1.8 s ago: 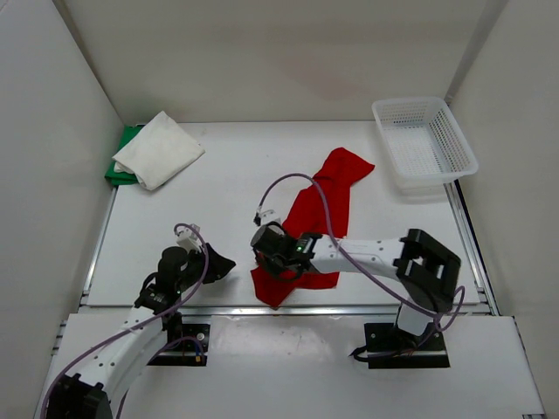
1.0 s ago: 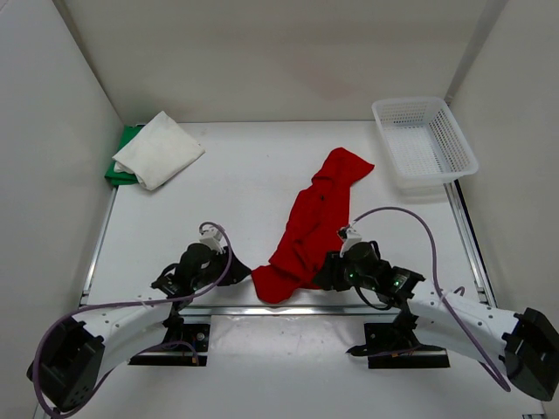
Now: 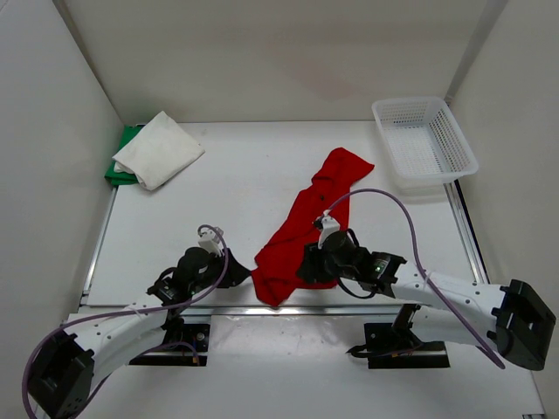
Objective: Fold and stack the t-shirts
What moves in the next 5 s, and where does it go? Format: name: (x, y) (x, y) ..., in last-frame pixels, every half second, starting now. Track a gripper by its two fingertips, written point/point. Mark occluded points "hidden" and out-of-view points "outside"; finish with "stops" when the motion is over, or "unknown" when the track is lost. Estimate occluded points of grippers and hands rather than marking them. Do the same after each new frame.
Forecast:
red t-shirt: (312, 230) (312, 230) (312, 230) (312, 230) (312, 230) (312, 230) (315, 230) (318, 230) (313, 229) (295, 234) (280, 237)
robot's left gripper: (243, 272)/(251, 271) (239, 266)/(248, 265) (228, 261)/(237, 259) (227, 262)/(236, 260) (229, 264)/(237, 262) (236, 273)/(246, 272) (244, 272)/(256, 272) (260, 264)/(269, 265) (265, 234)/(265, 234) (220, 180)/(220, 180) (211, 184)/(214, 182)
robot's right gripper: (297, 273)/(305, 270) (271, 269)/(278, 265) (256, 276)/(266, 267) (264, 271)/(271, 265) (269, 267)/(273, 264) (297, 258)/(297, 258) (384, 233)/(384, 233) (378, 230)/(378, 230) (374, 230)/(374, 230) (375, 210)/(375, 210) (372, 200)/(372, 200)

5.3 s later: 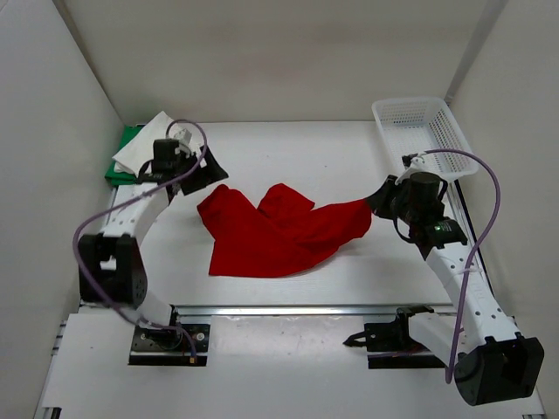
red t-shirt: (278, 232) (276, 232) (275, 232) (274, 232) (274, 232) (284, 226) (287, 165) (277, 198) (286, 206) (280, 82) (280, 144)
robot's left gripper: (204, 185)/(226, 175) (215, 261)/(225, 259) (197, 270)/(208, 261) (210, 274)/(218, 266) (211, 268)/(211, 267) (214, 221)/(214, 221) (153, 82)/(153, 82) (168, 137)/(168, 137) (195, 148)/(195, 148) (143, 43)/(143, 43) (170, 182)/(170, 182)
robot's right gripper: (367, 199)/(367, 199) (359, 207)/(359, 207) (353, 209)/(353, 209) (346, 213)/(346, 213) (345, 214)/(345, 214) (358, 205)/(358, 205) (445, 92)/(445, 92) (347, 117)/(347, 117) (362, 113)/(362, 113) (428, 2)/(428, 2) (358, 192)/(358, 192)

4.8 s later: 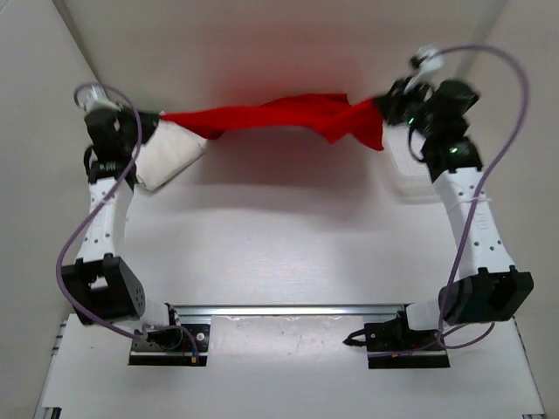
red t-shirt: (279, 118) (281, 181) (284, 206) (283, 194) (283, 188) (283, 187) (283, 187) (283, 187) (280, 212) stops
robot's left gripper: (157, 115)/(157, 115) (178, 234)/(178, 234) (186, 233)/(186, 233) (182, 200)/(182, 200) (182, 193)/(184, 191) (177, 211)/(183, 205) (188, 230)/(193, 223) (193, 220)/(193, 220) (179, 248)/(179, 248) (177, 258)/(194, 239) (226, 236)/(232, 233)
robot's right gripper: (374, 98)/(374, 98) (365, 245)/(365, 245) (363, 259)/(363, 259) (366, 199)/(366, 199) (359, 171)/(359, 172) (357, 188)/(357, 188) (371, 232)/(380, 239) (374, 225)/(374, 225) (382, 246)/(382, 246) (372, 243)/(375, 245) (337, 239)/(337, 239)

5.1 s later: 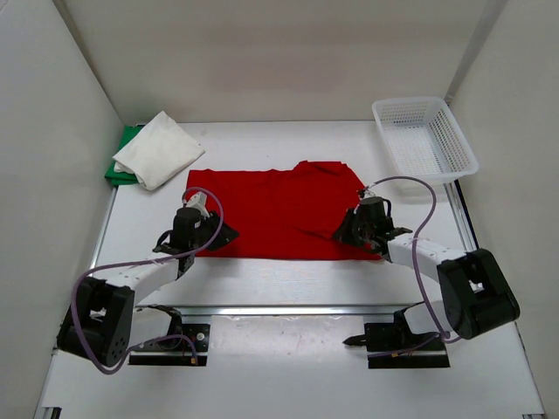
robot's left gripper: (232, 235)/(238, 232) (229, 236)/(235, 233) (229, 237)/(234, 233) (238, 239)/(245, 237) (241, 242)/(247, 239) (237, 241)/(244, 238) (245, 249)/(252, 247) (237, 241)/(245, 238) (236, 247)/(244, 244) stops
robot's right gripper: (333, 236)/(333, 236) (332, 237)/(332, 237) (324, 224)/(324, 224) (320, 206)/(320, 206) (327, 234)/(327, 234) (303, 193)/(303, 193) (334, 244)/(334, 244) (338, 189)/(338, 189) (335, 164)/(339, 166) (331, 163)/(336, 165) (329, 164)/(329, 164)

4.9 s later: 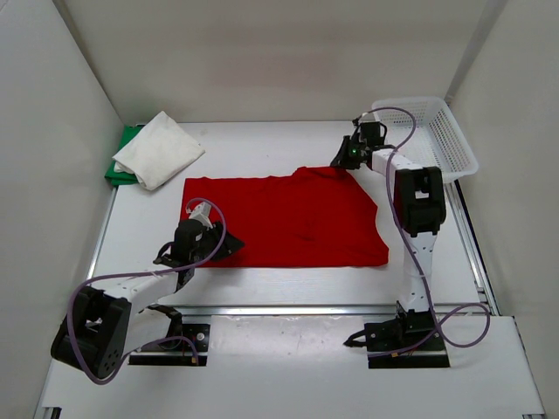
robot's left gripper: (236, 246)/(244, 242) (238, 245)/(246, 242) (236, 242)/(244, 239) (236, 244)/(243, 240) (229, 248)/(248, 239) (229, 233)/(235, 229) (201, 183)/(208, 177) (179, 186)/(190, 179) (182, 181)/(190, 177) (187, 179)/(187, 179) (187, 181)/(187, 181)
robot's right gripper: (331, 163)/(331, 163) (319, 190)/(321, 190) (333, 205)/(334, 205) (325, 209)/(329, 210) (323, 209)/(326, 210) (325, 201)/(325, 201) (341, 148)/(341, 148) (344, 146)/(344, 146) (344, 156)/(344, 156) (344, 152)/(344, 152) (348, 171)/(348, 171)

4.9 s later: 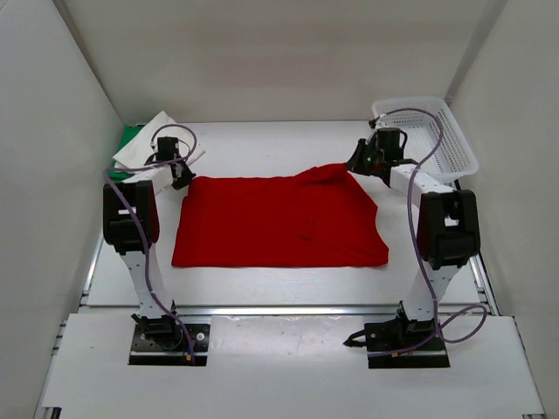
red t-shirt: (280, 220) (280, 226) (281, 232) stops
robot's left gripper: (189, 181)/(189, 181) (176, 190)/(176, 190) (175, 199)/(175, 199) (171, 215)/(175, 210) (198, 199)/(204, 194) (202, 208)/(204, 207) (198, 214)/(199, 214) (182, 209)/(183, 209) (201, 230)/(201, 230) (235, 218)/(235, 218) (245, 231)/(245, 230)
robot's right gripper: (346, 165)/(346, 165) (357, 199)/(357, 199) (366, 221)/(366, 221) (362, 253)/(363, 253) (357, 231)/(357, 231) (329, 219)/(329, 219) (312, 251)/(312, 251) (319, 242)/(319, 242) (318, 225)/(318, 225) (313, 243)/(313, 243) (318, 242)/(320, 241)

